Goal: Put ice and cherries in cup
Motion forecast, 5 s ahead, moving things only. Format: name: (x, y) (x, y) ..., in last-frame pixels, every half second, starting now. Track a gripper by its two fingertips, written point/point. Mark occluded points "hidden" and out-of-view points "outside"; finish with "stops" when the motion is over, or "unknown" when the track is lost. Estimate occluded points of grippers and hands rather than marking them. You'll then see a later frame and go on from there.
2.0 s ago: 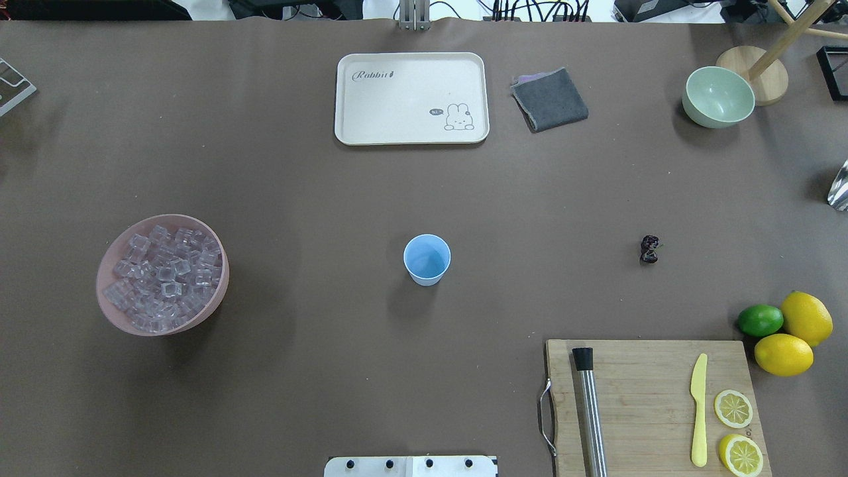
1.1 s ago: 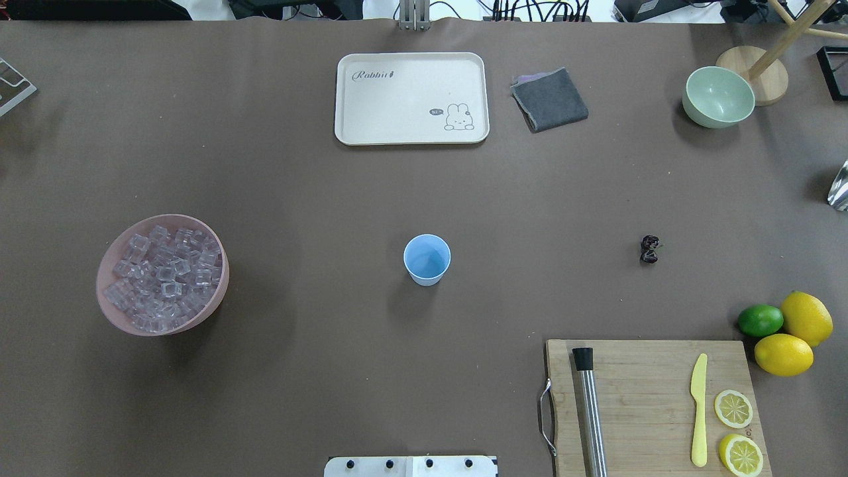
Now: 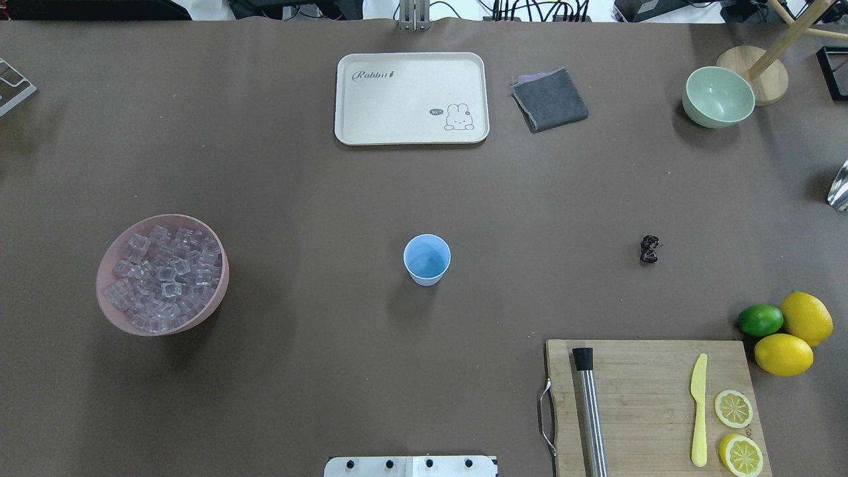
clear ice cube: (171, 289) (171, 289) (171, 289) (171, 289) (171, 289) (171, 289) (171, 289) (171, 289) (166, 290) (209, 269) (305, 248)
robot's left gripper: outside outside (56, 231)/(116, 223) (131, 259)/(179, 252) (149, 268)/(185, 264) (147, 275)/(188, 271) (151, 280)/(184, 276) (156, 288)/(185, 284) (158, 289)/(174, 286) (184, 275)/(200, 272) (315, 242)/(331, 238)

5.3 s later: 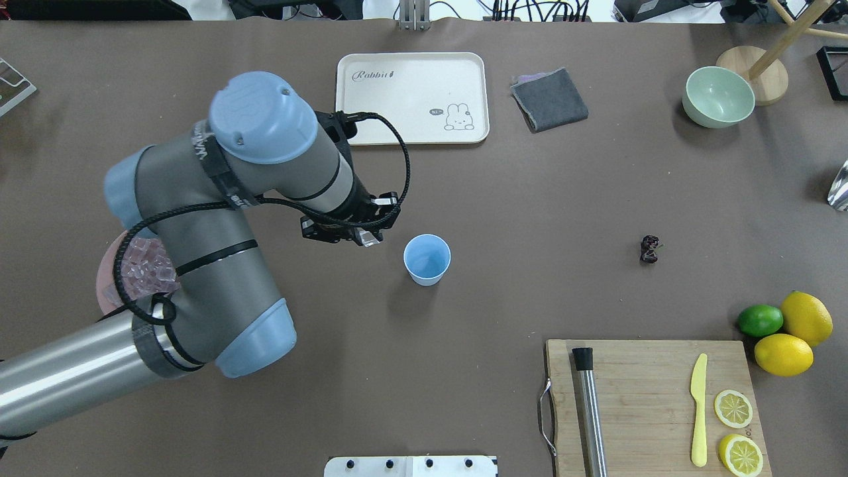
clear ice cube: (367, 238) (413, 243) (426, 258) stops
robot's left gripper: (357, 239)/(373, 235) (403, 240)/(420, 236) (375, 235)/(425, 223) (248, 232)/(304, 227) (139, 272)/(192, 272) (135, 289)/(184, 285) (155, 288)/(196, 283) (172, 288)/(202, 285) (172, 290)/(201, 288) (173, 293)/(201, 290) (179, 298)/(203, 295)

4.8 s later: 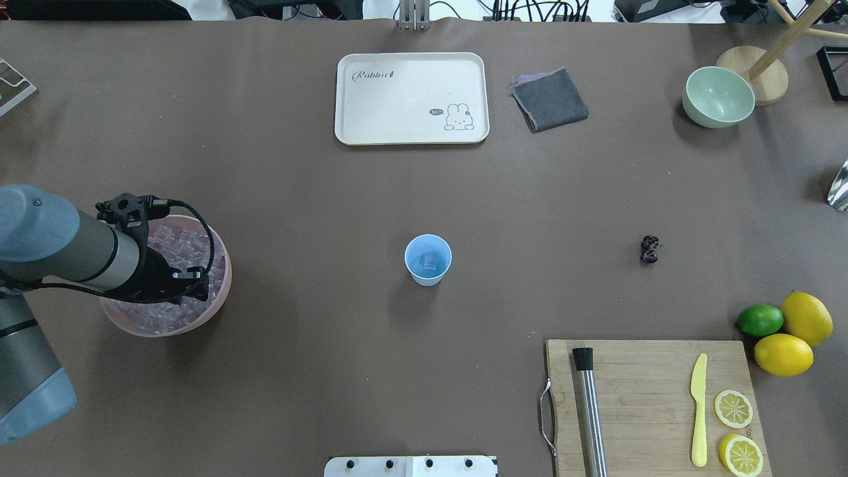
clear ice cube: (196, 301) (196, 308) (235, 282) (290, 254) (401, 244) (432, 245) (423, 261) stops
robot's left gripper: (178, 297)/(203, 294) (186, 302)/(201, 300) (188, 299)/(203, 297) (279, 245)/(294, 240) (389, 240)/(404, 234) (422, 238)/(437, 233) (402, 237)/(436, 227) (297, 226)/(340, 221) (190, 245)/(235, 247) (147, 271)/(192, 275) (153, 289)/(198, 291)
robot's right gripper: outside outside outside outside outside outside (835, 238)/outside (801, 234)/(837, 217) (781, 239)/(817, 222) stops

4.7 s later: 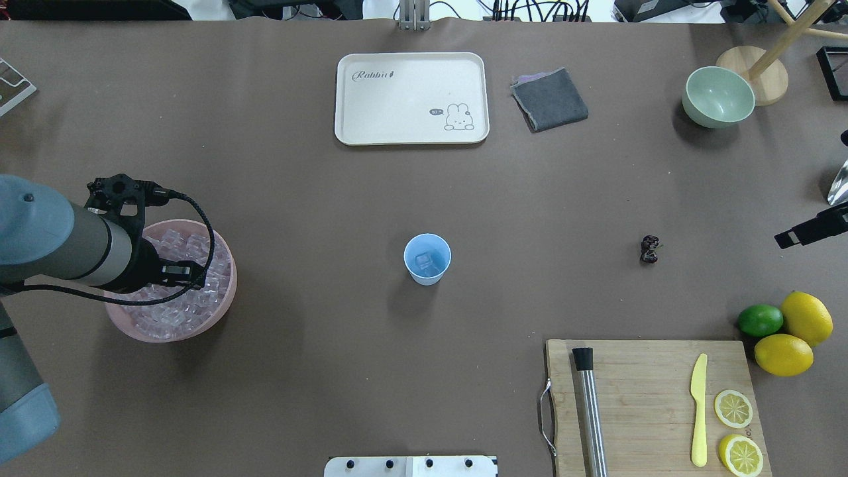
clear ice cube: (183, 319) (183, 319) (183, 319) (183, 319) (183, 319) hidden hidden hidden hidden (187, 303) (249, 285)
robot's left gripper: (149, 279)/(195, 282) (154, 294)/(199, 296) (159, 308)/(202, 309) (149, 311)/(193, 312) (141, 316)/(189, 315) (144, 325)/(194, 323) (148, 328)/(195, 326) (154, 328)/(189, 327) (156, 325)/(185, 324) (159, 319)/(188, 317) (244, 270)/(273, 266)
robot's right gripper: (780, 242)/(816, 225) (781, 243)/(817, 227) (782, 244)/(818, 227) (782, 245)/(819, 228) (782, 245)/(819, 229) (784, 248)/(820, 231) (786, 250)/(822, 234) stops

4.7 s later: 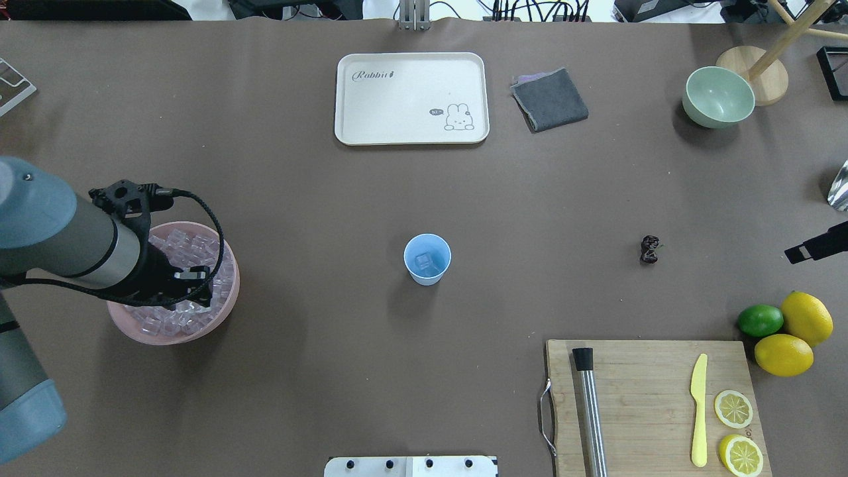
clear ice cube: (187, 303) (287, 274) (387, 244) (427, 253) (435, 262) stops
dark cherries: (649, 249) (649, 249) (649, 249) (649, 249) (649, 249) (649, 249) (649, 249) (649, 249) (649, 249) (639, 245) (584, 232)
robot's left gripper: (175, 303)/(204, 300) (294, 254)/(323, 249) (392, 238)/(419, 231) (407, 240)/(434, 233) (369, 221)/(421, 206) (298, 211)/(352, 198) (288, 204)/(341, 190) (288, 204)/(341, 190) (288, 204)/(341, 190) (286, 203)/(340, 189) (232, 191)/(285, 182)
robot's right gripper: (790, 257)/(826, 241) (789, 255)/(825, 239) (788, 255)/(824, 238) (788, 254)/(824, 237) (742, 243)/(781, 230) (675, 240)/(718, 236) (656, 236)/(696, 242) (639, 245)/(676, 250) (646, 251)/(661, 253) (648, 249)/(648, 249) (588, 235)/(588, 235)

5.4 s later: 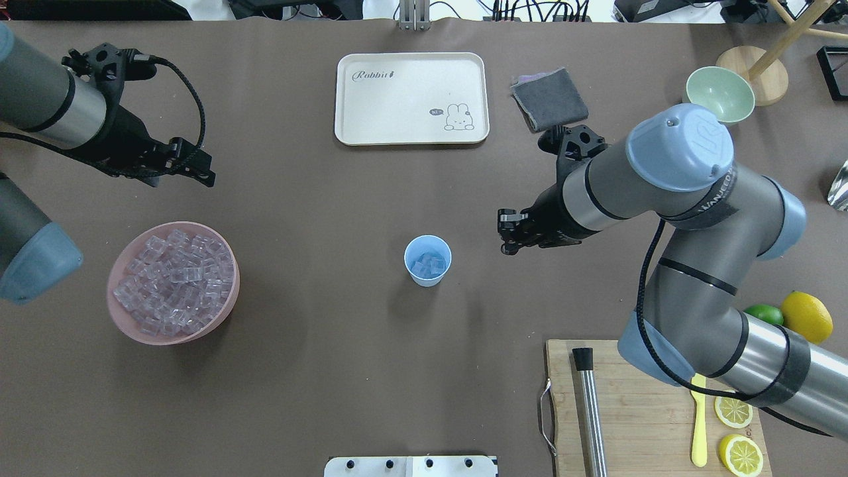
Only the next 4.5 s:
dark cherries: (509, 242) (445, 259) (420, 268) stops
robot's left gripper: (159, 180)/(210, 181) (134, 179)/(185, 181) (132, 181)/(182, 183) (131, 181)/(182, 182) (127, 183)/(178, 185) (126, 182)/(176, 183) (39, 153)/(92, 159) outside outside outside
robot's right gripper: (508, 245)/(508, 245) (451, 266)/(451, 266) (428, 276)/(429, 276) (422, 264)/(422, 264) (418, 258)/(422, 258) (410, 244)/(451, 248) (515, 197)/(569, 198) (707, 160)/(757, 149) outside outside

